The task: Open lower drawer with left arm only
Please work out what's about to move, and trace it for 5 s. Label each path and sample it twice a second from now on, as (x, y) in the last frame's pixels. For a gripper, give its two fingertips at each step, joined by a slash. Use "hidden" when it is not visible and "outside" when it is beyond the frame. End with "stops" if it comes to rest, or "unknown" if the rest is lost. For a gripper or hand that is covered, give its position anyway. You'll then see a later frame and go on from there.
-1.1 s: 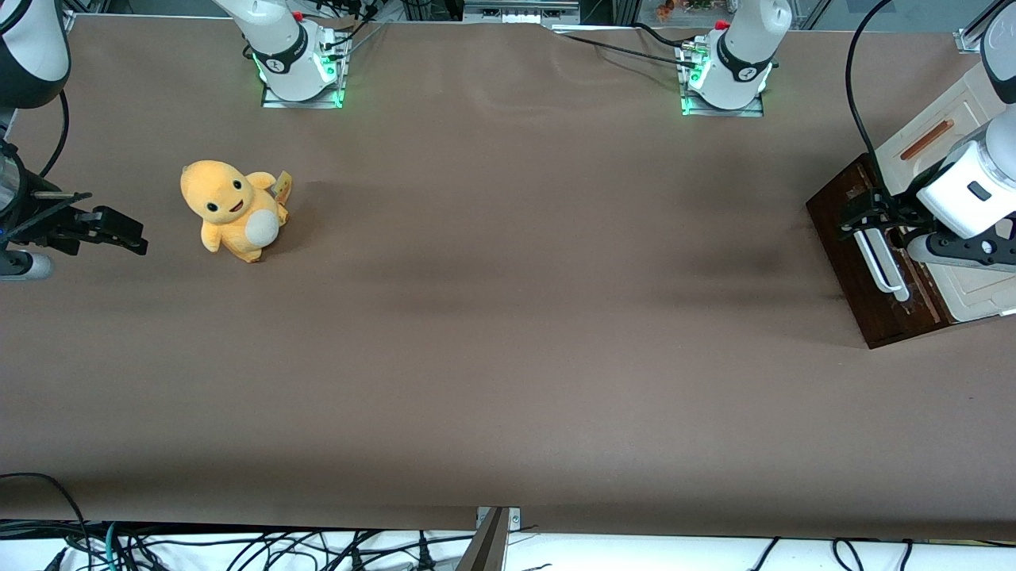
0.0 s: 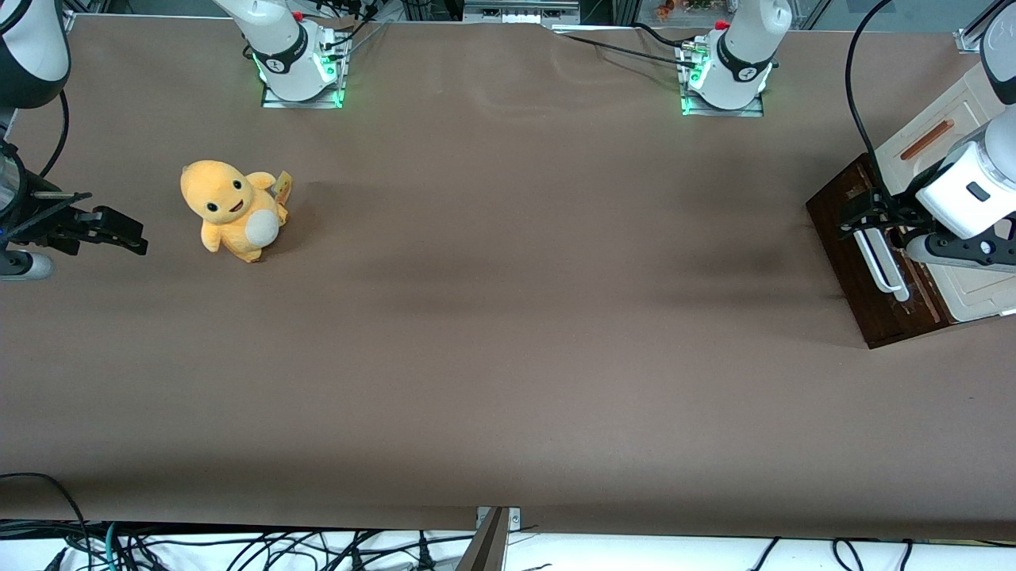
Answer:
gripper: (839, 234)/(902, 241) (839, 234)/(902, 241) (839, 234)/(902, 241) (833, 235)/(893, 238) (778, 266)/(832, 260) (808, 283)/(854, 273) (850, 270)/(896, 261) (868, 260)/(895, 256) (875, 259)/(887, 258) (868, 261)/(880, 260) (854, 265)/(865, 264)

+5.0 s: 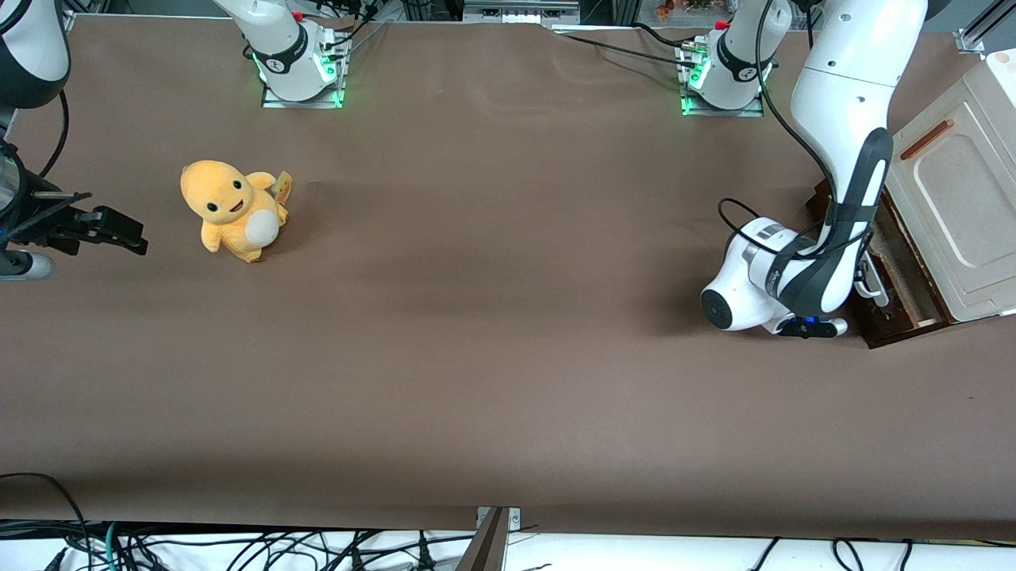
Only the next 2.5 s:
gripper: (854, 265)/(866, 264) (843, 268)/(854, 267) (828, 271)/(854, 269) (801, 283)/(848, 281) (751, 309)/(804, 299) (781, 306)/(836, 304)

